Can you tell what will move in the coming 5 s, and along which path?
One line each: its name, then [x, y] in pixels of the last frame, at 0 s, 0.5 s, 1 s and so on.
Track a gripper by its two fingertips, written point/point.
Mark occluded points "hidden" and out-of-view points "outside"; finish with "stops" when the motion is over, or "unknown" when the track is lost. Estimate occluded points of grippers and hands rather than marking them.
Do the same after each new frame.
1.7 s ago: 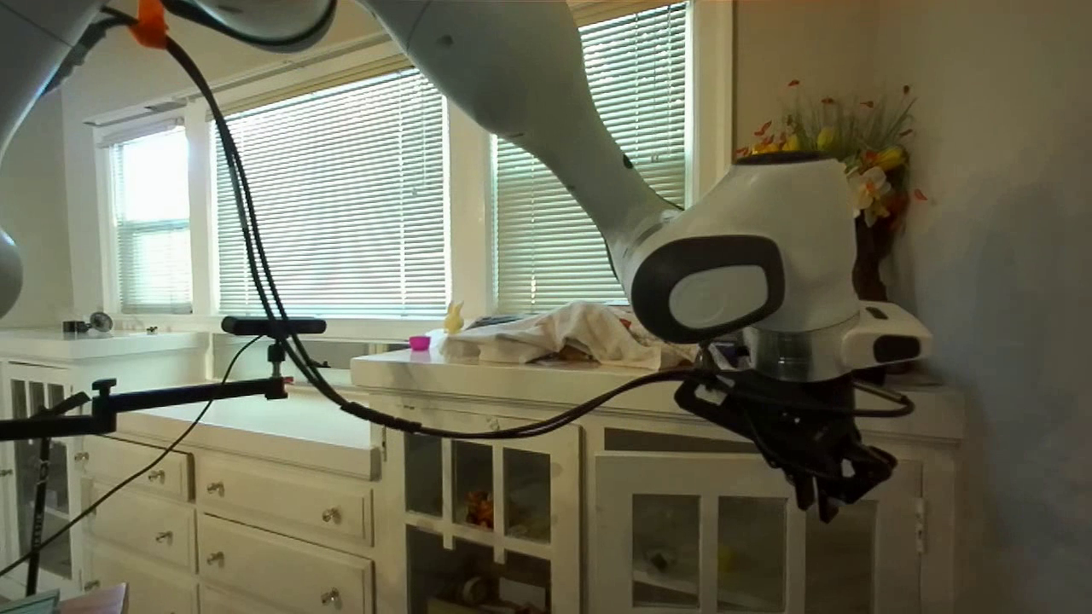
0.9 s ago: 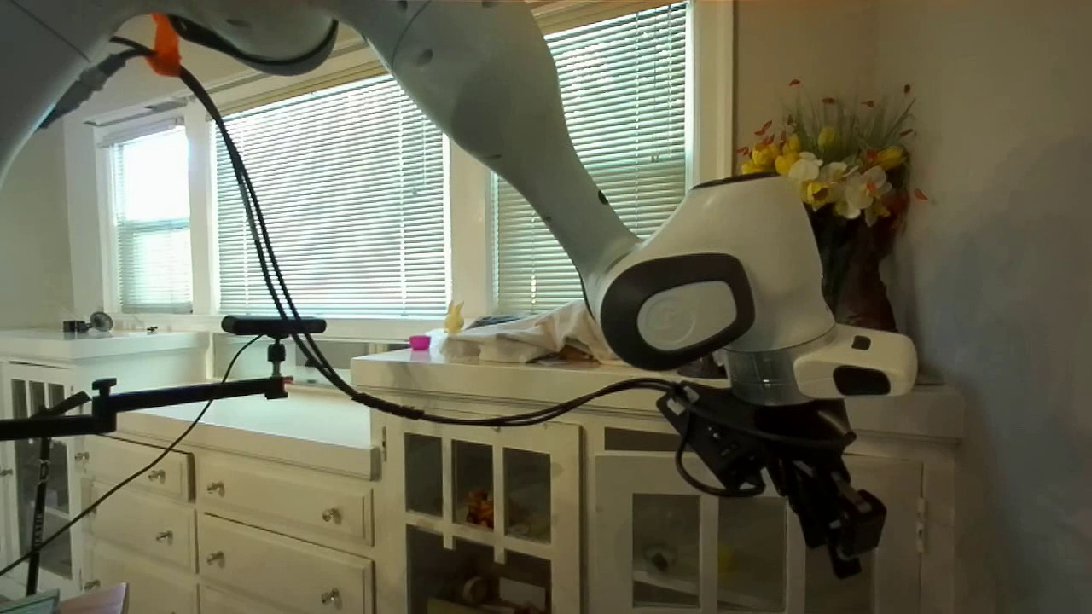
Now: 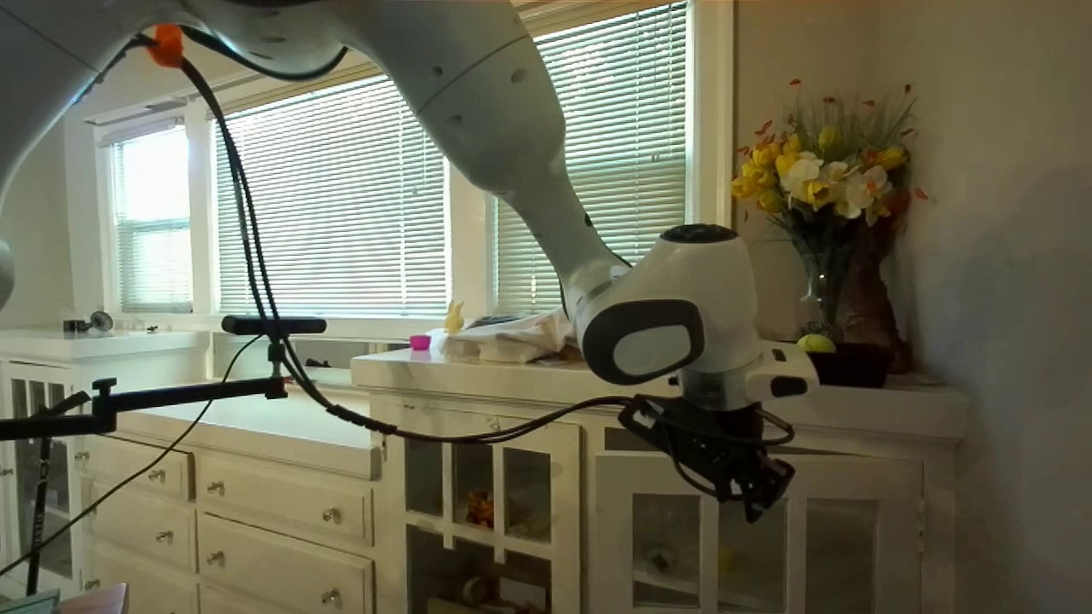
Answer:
gripper: [756, 519]/[726, 500] [711, 510]/[710, 510] [691, 504]/[691, 504] [656, 496]/[656, 496] [629, 490]/[629, 490] [615, 478]/[615, 478] [690, 483]/[690, 483] [809, 466]/[808, 466] [887, 428]/[886, 428] [875, 386]/[875, 386] [807, 347]/[806, 347]

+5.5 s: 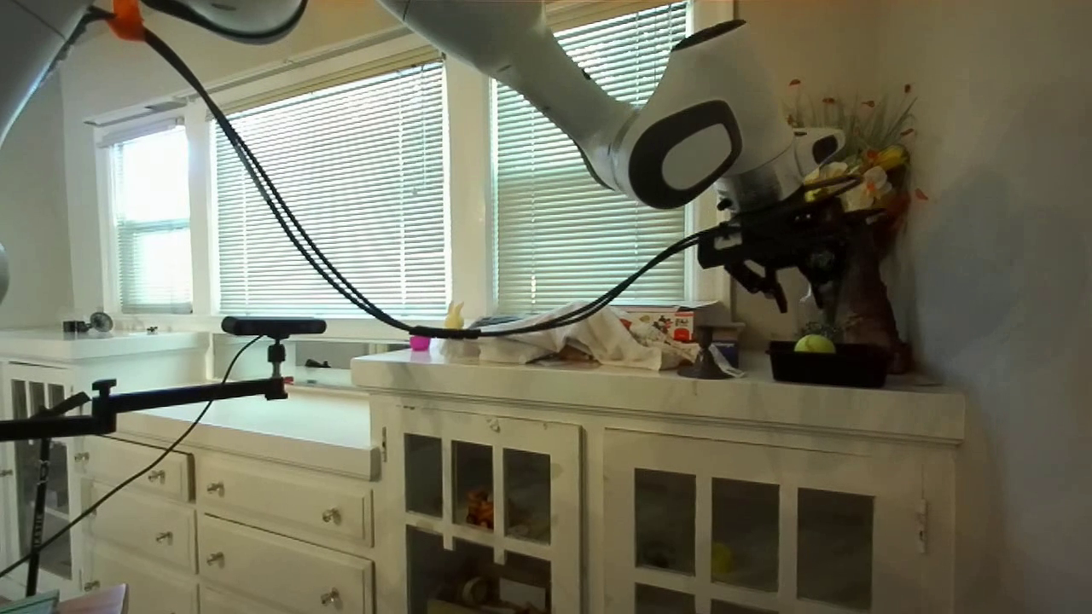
grey metal candle holder: [705, 355] [705, 355] [705, 355] [705, 355] [705, 355] [705, 355] [705, 355] [705, 355] [705, 355] [709, 350] [727, 333]
gripper: [821, 305]/[788, 310] [916, 297]/[828, 298] [882, 323]/[795, 317] [869, 330]/[785, 320] [775, 305]/[713, 289] [731, 287]/[677, 276] [730, 309]/[679, 303] [725, 322]/[676, 320] [716, 331]/[688, 332] [714, 332]/[690, 332] [732, 299]/[708, 302]

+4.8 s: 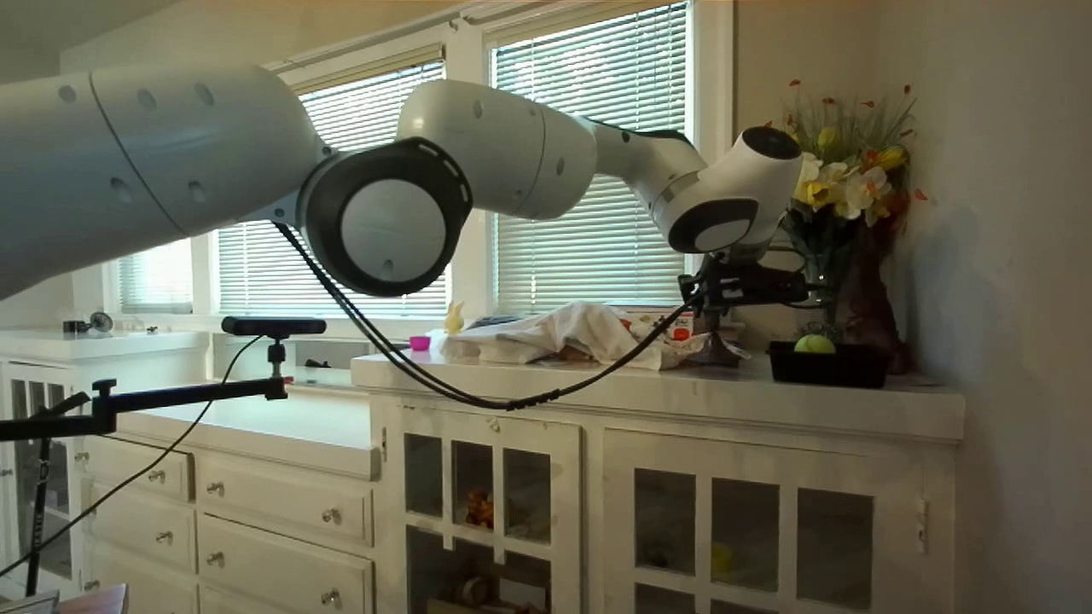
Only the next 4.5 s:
grey metal candle holder: [715, 343] [744, 318] [773, 293] [798, 307] [809, 334] stops
gripper: [722, 315]/[698, 317] [751, 277]/[726, 283] [775, 263]/[750, 271] [799, 273]/[772, 282] [809, 293]/[782, 301] [810, 297]/[781, 304] [823, 278]/[767, 294] [782, 221]/[730, 237] [747, 204]/[693, 207] [735, 209]/[680, 214]

